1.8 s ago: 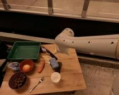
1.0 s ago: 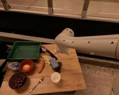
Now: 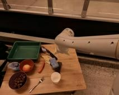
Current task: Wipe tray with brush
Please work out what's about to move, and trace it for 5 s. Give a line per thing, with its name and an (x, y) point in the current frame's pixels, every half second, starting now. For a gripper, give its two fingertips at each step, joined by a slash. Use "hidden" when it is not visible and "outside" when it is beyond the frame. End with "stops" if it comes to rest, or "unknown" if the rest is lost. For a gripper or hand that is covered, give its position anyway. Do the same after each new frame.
robot's right gripper: (56, 54)/(70, 54) (56, 54)/(70, 54) (56, 53)/(69, 53) (51, 49)/(64, 48) (54, 47)/(63, 43) (53, 48)/(63, 44) (49, 50)/(59, 46) (49, 50)/(59, 46) (47, 51)/(57, 47) (45, 52)/(54, 48) (43, 52)/(51, 48)

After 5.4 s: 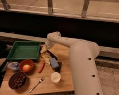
black-handled dish brush: (49, 53) (49, 53) (49, 53) (49, 53) (49, 52) (49, 49) (46, 45) (39, 43) (32, 46) (32, 47) (33, 49)
robot's right gripper: (43, 52)/(51, 48) (42, 51)/(50, 46) (42, 53)/(50, 48) (44, 53)/(49, 50) (46, 51)/(47, 51) (49, 48)/(49, 47) (46, 44)/(47, 43) (39, 43)/(39, 42) (31, 46)/(31, 45) (31, 48)/(32, 47) (33, 49)/(33, 48)

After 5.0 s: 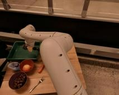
black-handled dish brush: (33, 49) (33, 48) (33, 46) (31, 46) (31, 47) (33, 49) (34, 46) (30, 46) (31, 49) (31, 47) (30, 45)
robot's right gripper: (33, 49)/(33, 48) (33, 49)/(33, 48) (34, 47)/(34, 46) (32, 46)/(32, 45) (29, 48)/(30, 47) (32, 51)/(32, 51) (34, 47)/(34, 46) (30, 46)/(30, 45) (29, 49)/(29, 48) (32, 49)/(32, 48) (30, 45)/(30, 44)

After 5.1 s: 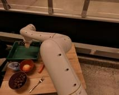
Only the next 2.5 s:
black-handled dish brush: (30, 44) (29, 49) (30, 47) (32, 44) (30, 46) (31, 49)
robot's right gripper: (29, 45)/(29, 44) (27, 50)/(27, 49) (30, 50)/(30, 49) (32, 45)/(32, 44) (29, 47)/(29, 46) (30, 51)/(30, 50)

